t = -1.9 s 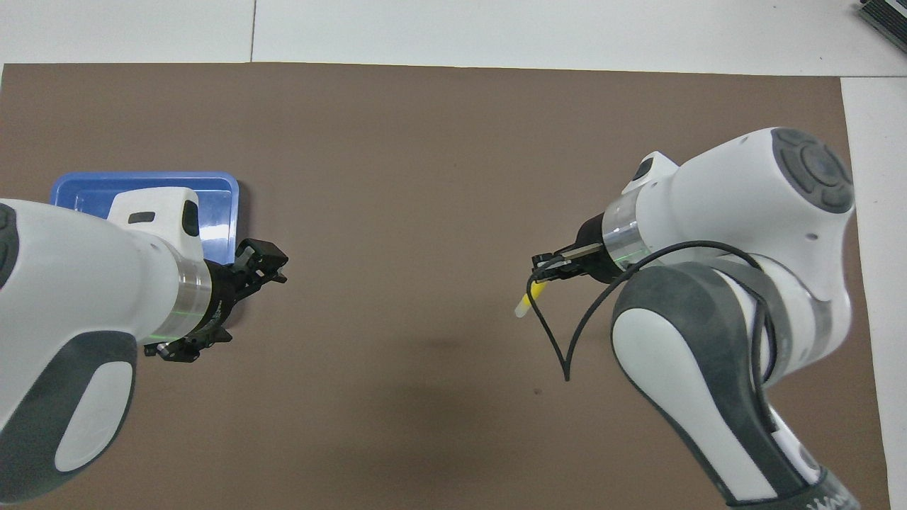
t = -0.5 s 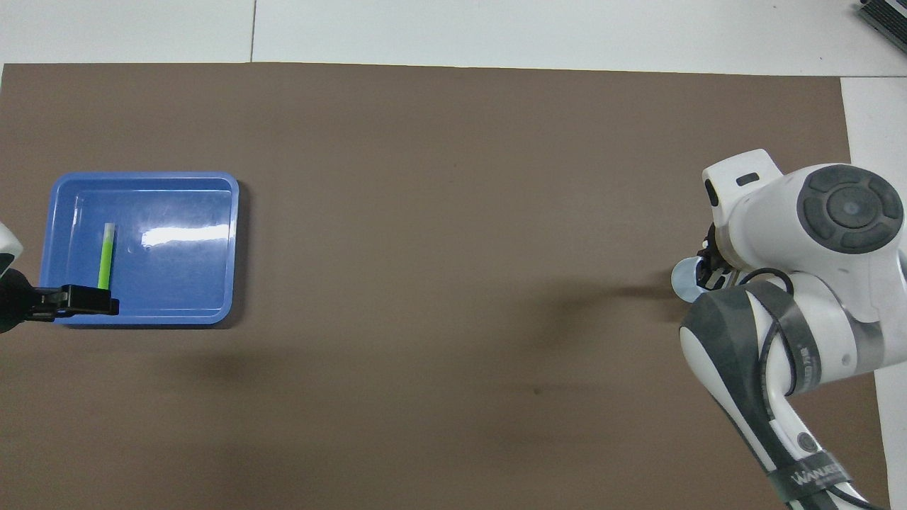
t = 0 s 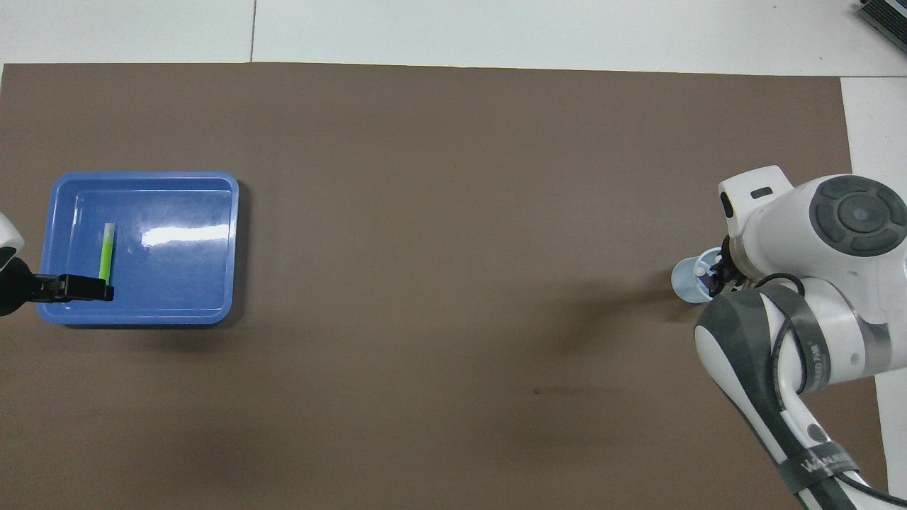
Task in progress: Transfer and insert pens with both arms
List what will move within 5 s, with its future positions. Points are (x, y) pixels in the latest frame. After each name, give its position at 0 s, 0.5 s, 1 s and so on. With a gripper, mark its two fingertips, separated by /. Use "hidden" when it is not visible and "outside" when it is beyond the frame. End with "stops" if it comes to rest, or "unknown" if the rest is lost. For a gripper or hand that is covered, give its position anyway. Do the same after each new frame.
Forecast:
green pen: (106, 261) (106, 261) (106, 261) (106, 261) (106, 261) (106, 261) (106, 261) (107, 259) (109, 249) (112, 238) (116, 231)
robot's left gripper: (119, 293)/(64, 296) (122, 278)/(73, 279) (126, 267)/(82, 266) (130, 255)/(88, 253) (134, 251)/(91, 249) (135, 251)/(102, 251) (125, 249)/(112, 248) (123, 248)/(115, 248) (122, 234)/(113, 236) (123, 220)/(114, 224) (123, 212)/(115, 219)
robot's right gripper: (726, 257)/(720, 269) (737, 234)/(711, 278) (679, 241)/(639, 283) (614, 272)/(562, 291) (559, 297)/(504, 292) (544, 298)/(489, 288) stops

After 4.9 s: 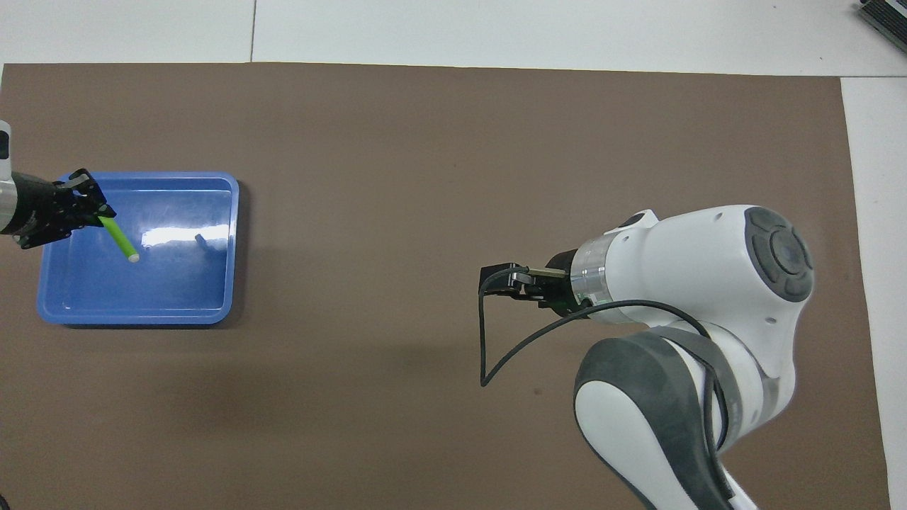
green pen: (115, 232) (123, 224) (168, 215) (230, 240) (278, 266) (304, 279) stops
robot's left gripper: (120, 213)/(112, 220) (119, 207)/(114, 217) (163, 204)/(160, 216) (218, 229)/(217, 242) (265, 259)/(264, 272) (285, 270)/(284, 283) stops
robot's right gripper: (541, 300)/(486, 288) (541, 299)/(487, 288) (542, 299)/(488, 287) (536, 301)/(483, 286) (500, 281)/(458, 250) (429, 281)/(393, 239) (392, 306)/(354, 263) (365, 308)/(331, 267) (347, 297)/(317, 261) (341, 292)/(317, 265) (336, 286)/(322, 270)

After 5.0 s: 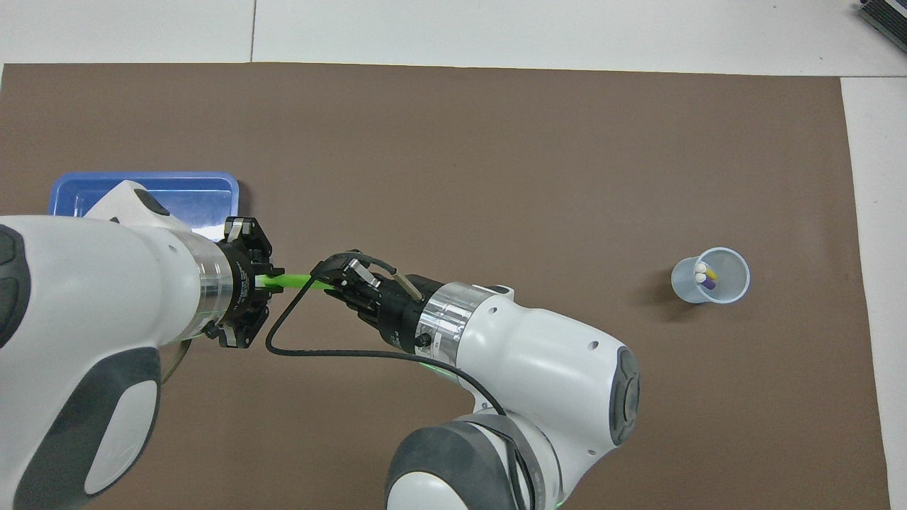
green pen: (302, 282) (302, 282) (302, 282) (300, 279) (357, 299) (429, 324) (550, 338) hidden hidden hidden hidden
robot's left gripper: (282, 272)/(282, 285) (282, 272)/(282, 286) (282, 271)/(281, 288) (279, 246)/(275, 315) (271, 241)/(257, 312) (209, 234)/(168, 292) (132, 249)/(74, 288) (77, 258)/(13, 284) (75, 259)/(7, 282) (99, 258)/(29, 276) (113, 233)/(43, 250)
robot's right gripper: (335, 285)/(323, 271) (332, 282)/(323, 272) (332, 282)/(324, 272) (331, 279)/(323, 269) (358, 285)/(349, 277) (444, 309)/(433, 306) (558, 321)/(546, 324) (684, 299)/(674, 307) (721, 267)/(714, 278) (733, 241)/(728, 253) (735, 249)/(729, 261)

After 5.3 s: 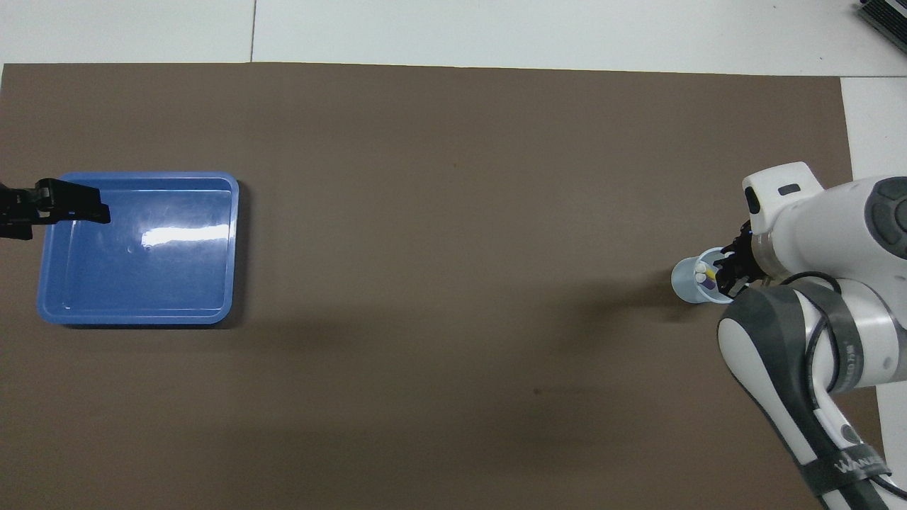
robot's right gripper: (730, 253)/(724, 264) (735, 238)/(713, 275) (745, 235)/(709, 283) (775, 259)/(723, 298) (764, 271)/(704, 300) (757, 255)/(698, 282) (757, 242)/(698, 269) (764, 240)/(702, 265) (763, 242)/(699, 263) (806, 238)/(738, 253) (855, 244)/(785, 251)

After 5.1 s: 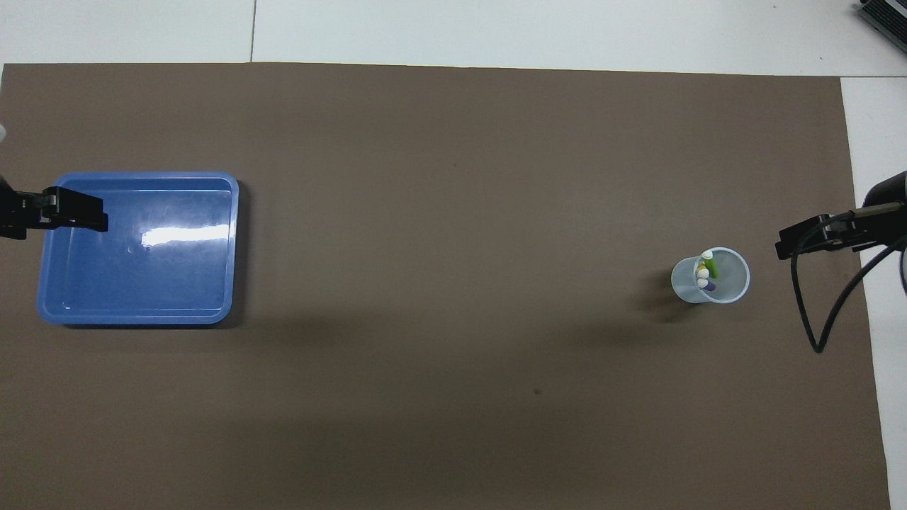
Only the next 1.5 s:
robot's right gripper: (855, 243)/(785, 251) (837, 238)/(766, 243) (816, 237)/(746, 245) (818, 236)/(747, 244)

